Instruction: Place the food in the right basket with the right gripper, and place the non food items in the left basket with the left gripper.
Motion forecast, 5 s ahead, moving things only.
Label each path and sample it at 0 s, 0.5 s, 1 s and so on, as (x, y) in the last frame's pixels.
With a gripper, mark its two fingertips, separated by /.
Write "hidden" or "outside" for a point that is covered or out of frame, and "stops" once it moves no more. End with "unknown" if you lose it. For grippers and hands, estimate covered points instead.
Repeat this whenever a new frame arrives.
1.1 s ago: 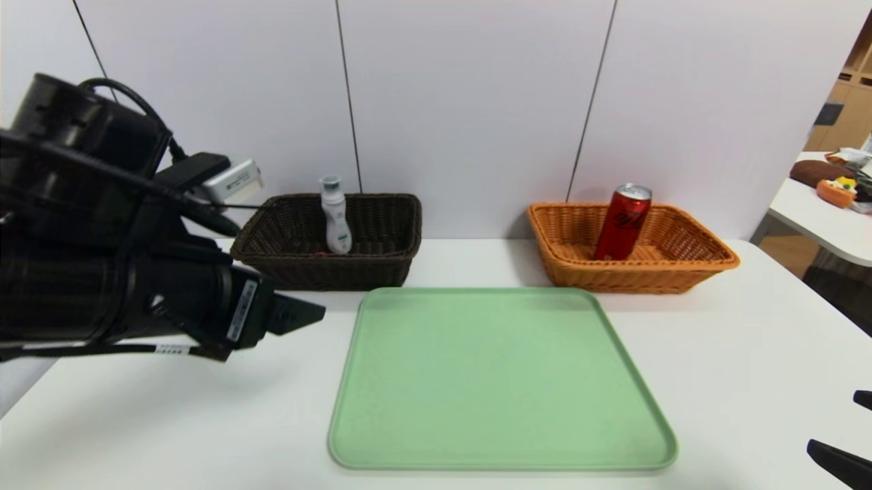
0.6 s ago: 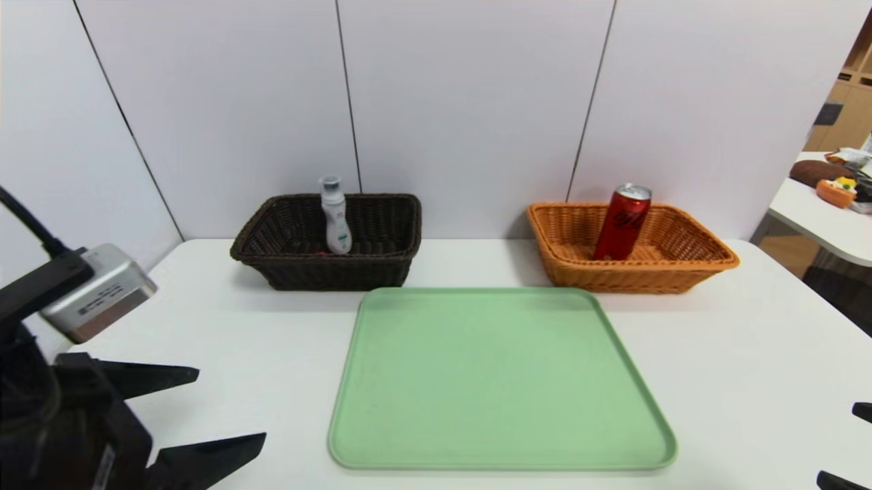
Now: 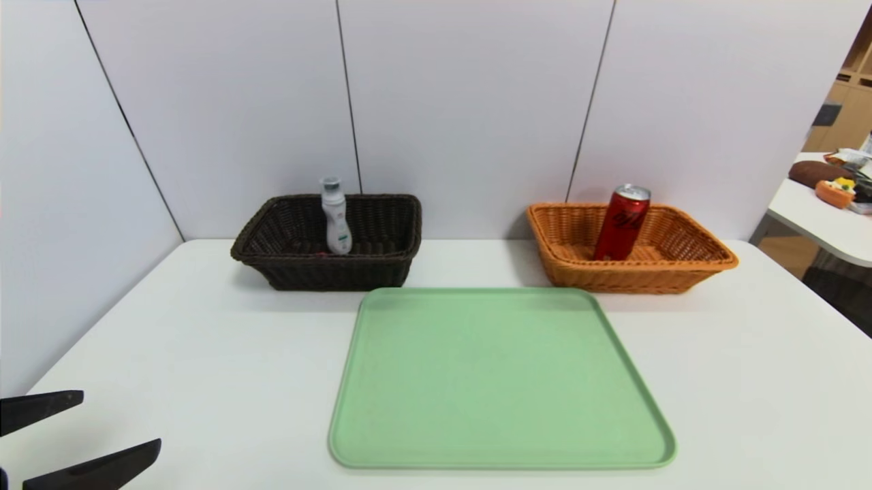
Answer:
robot's left gripper: (84, 398)/(160, 440) (12, 449)/(100, 488) (0, 474)/outside outside outside outside outside outside outside stops

